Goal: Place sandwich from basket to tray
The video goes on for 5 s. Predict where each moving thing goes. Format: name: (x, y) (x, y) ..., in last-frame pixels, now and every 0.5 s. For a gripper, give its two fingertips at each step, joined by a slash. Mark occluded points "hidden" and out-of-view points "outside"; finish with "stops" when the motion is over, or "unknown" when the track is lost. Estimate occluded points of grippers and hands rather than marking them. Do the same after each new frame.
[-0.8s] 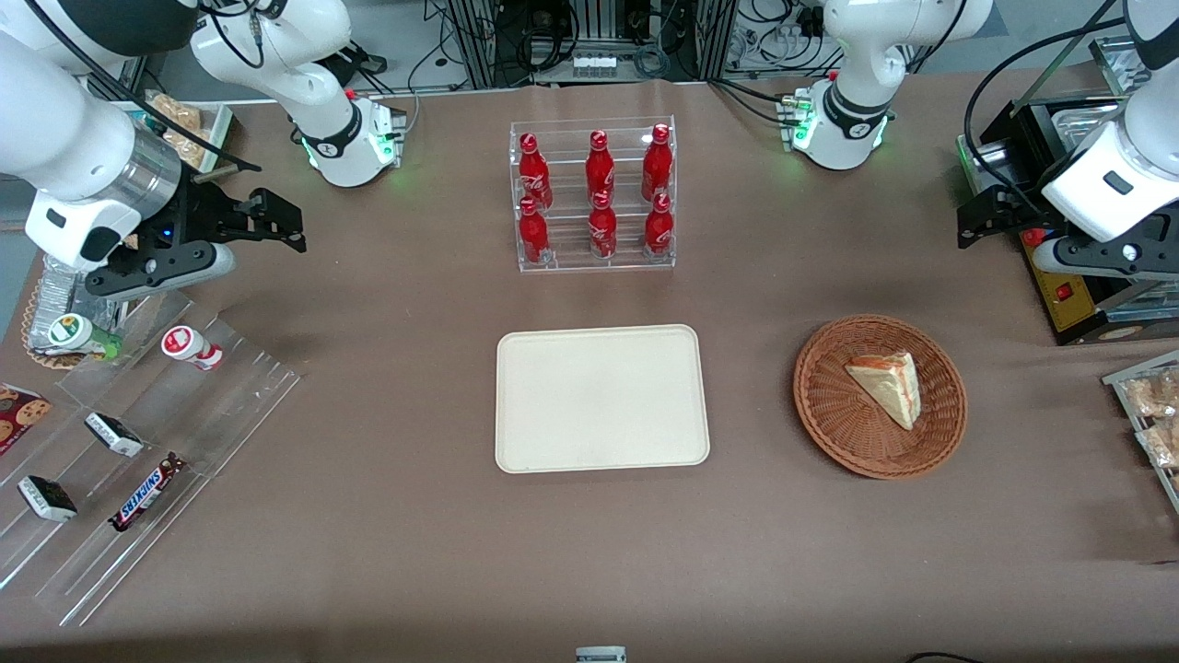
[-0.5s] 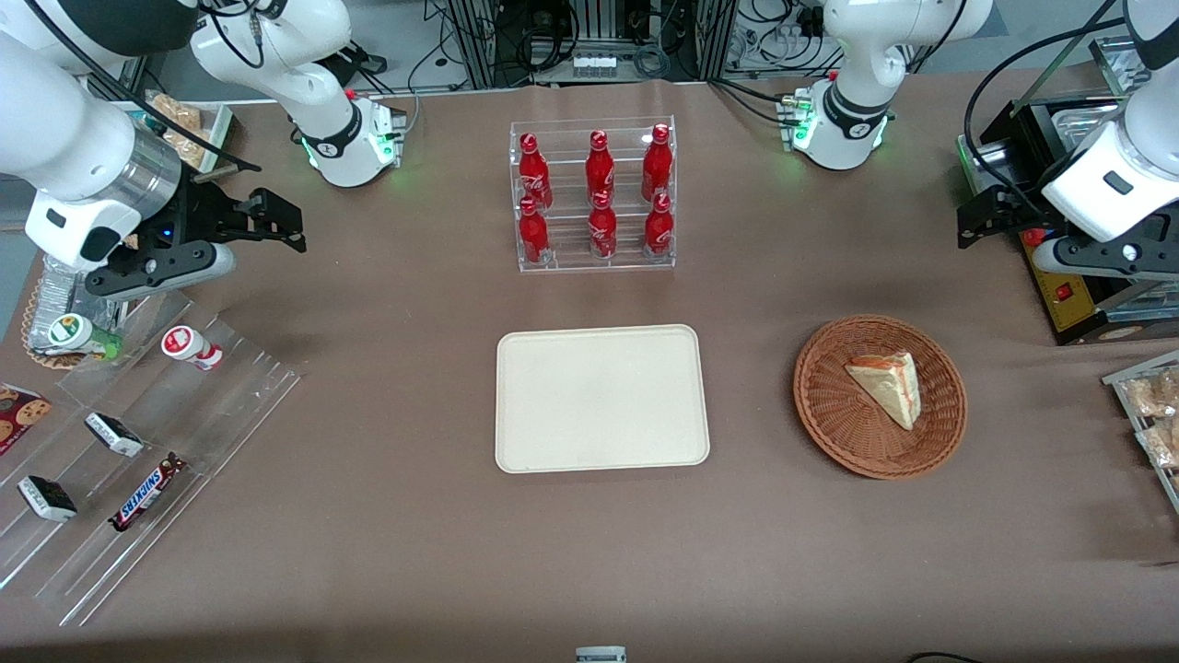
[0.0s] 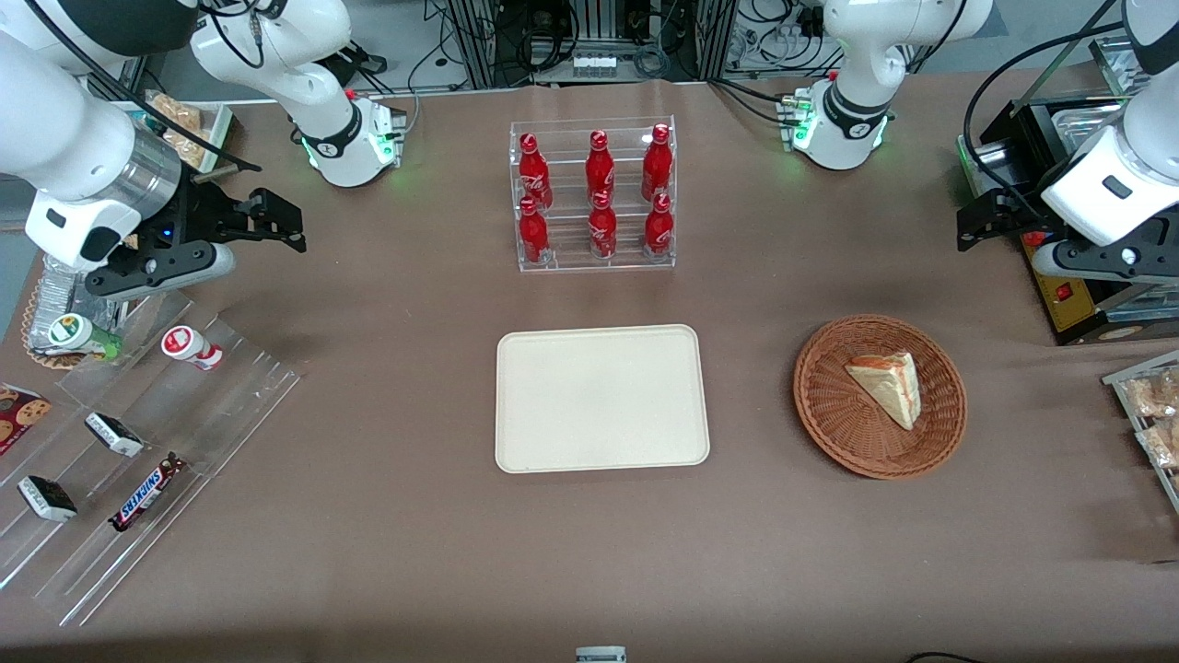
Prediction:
triangular sandwich: (890, 387) (890, 387) (890, 387) (890, 387) (890, 387) (803, 389) (702, 393) (601, 396) stops
gripper: (963, 245)/(1040, 250) (938, 274)/(1009, 279) (892, 341)/(950, 336) (884, 378)/(923, 348) (884, 379)/(901, 358) (874, 385)/(883, 376) (719, 384)/(725, 381) (601, 370)/(608, 370) (592, 376)/(603, 374) (570, 376)/(618, 368) (693, 385)/(751, 367)

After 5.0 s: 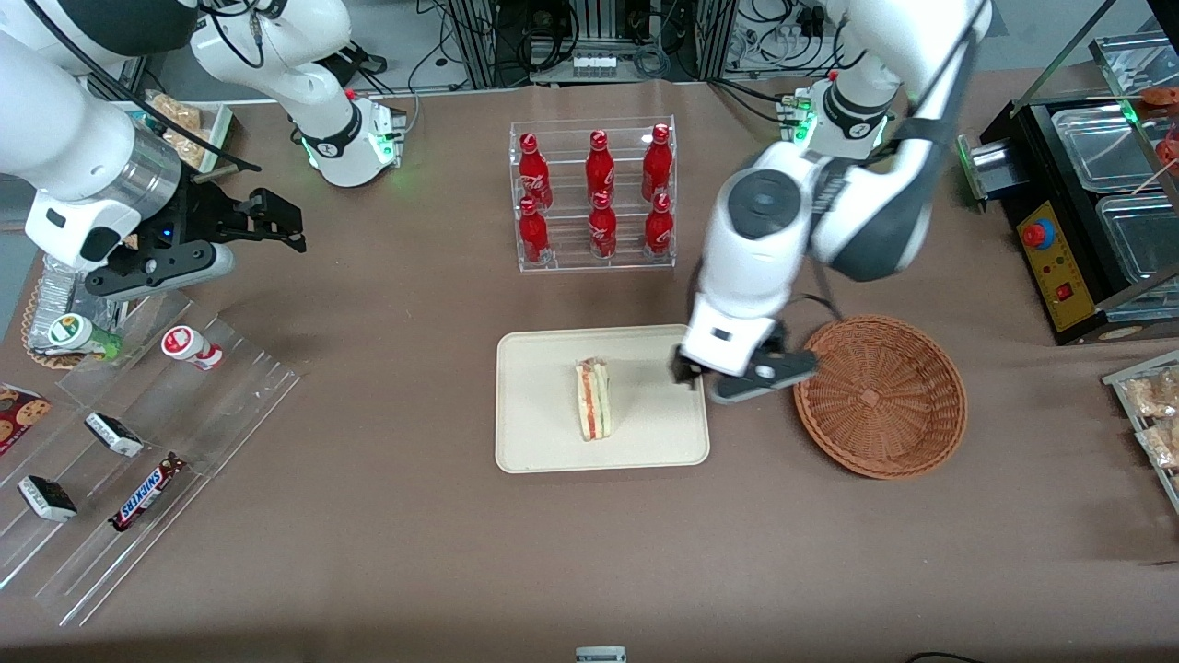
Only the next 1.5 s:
gripper: (693, 385)/(751, 367) (828, 365)/(891, 351) (927, 303)/(1001, 298) (1027, 253)/(1108, 255)

